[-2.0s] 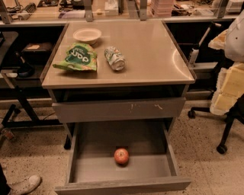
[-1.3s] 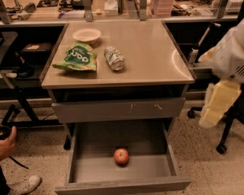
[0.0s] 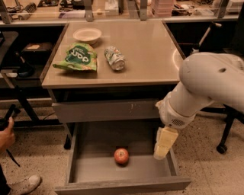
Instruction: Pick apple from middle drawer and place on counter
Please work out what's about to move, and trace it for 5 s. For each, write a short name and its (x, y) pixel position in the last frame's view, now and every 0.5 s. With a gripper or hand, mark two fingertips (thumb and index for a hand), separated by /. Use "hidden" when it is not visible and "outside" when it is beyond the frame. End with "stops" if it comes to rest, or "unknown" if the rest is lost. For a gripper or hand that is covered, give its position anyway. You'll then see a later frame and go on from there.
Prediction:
robot gripper: (158, 157)/(156, 105) (146, 161)/(148, 114) (140, 163)/(144, 121) (134, 165)/(141, 125) (130, 167)/(138, 130) (127, 168)/(135, 132) (124, 167)/(132, 133) (122, 169)/(130, 137) (122, 170)/(130, 139) (119, 170)/(127, 138) (116, 170)/(125, 139)
human hand: (11, 118)/(6, 121) (16, 121)/(12, 123) outside (3, 112)/(0, 116) outside (4, 115)/(2, 118) (9, 120)/(5, 123) outside outside outside (0, 119)/(0, 126)

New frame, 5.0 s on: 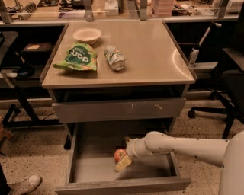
red apple: (121, 156) (121, 156) (121, 156) (121, 156) (123, 153) (125, 151) (129, 141) (131, 136) (133, 131) (134, 125) (137, 115)
robot gripper: (116, 170)/(125, 139) (115, 172)/(124, 140) (115, 168)/(122, 144) (116, 164)/(121, 146) (117, 161)/(123, 144) (118, 159)/(124, 142) (121, 149)/(128, 133) (123, 143)/(130, 127) (124, 138)/(132, 121) (125, 132)/(134, 115) (127, 123)/(137, 104)
human hand: (0, 119)/(0, 126) (0, 114)/(0, 120) outside outside outside outside outside outside outside outside outside

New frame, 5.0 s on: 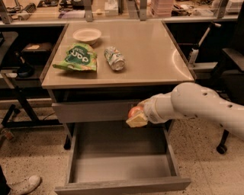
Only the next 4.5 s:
red apple: (137, 115) (145, 93) (159, 63) (154, 62) (150, 60) (148, 61) (146, 62) stops
robot gripper: (127, 123)/(137, 104) (135, 100)/(145, 82) (147, 69)/(157, 53) (143, 66)/(153, 51) (140, 64)/(149, 50) (138, 65)/(147, 51) (136, 65)/(144, 52) stops

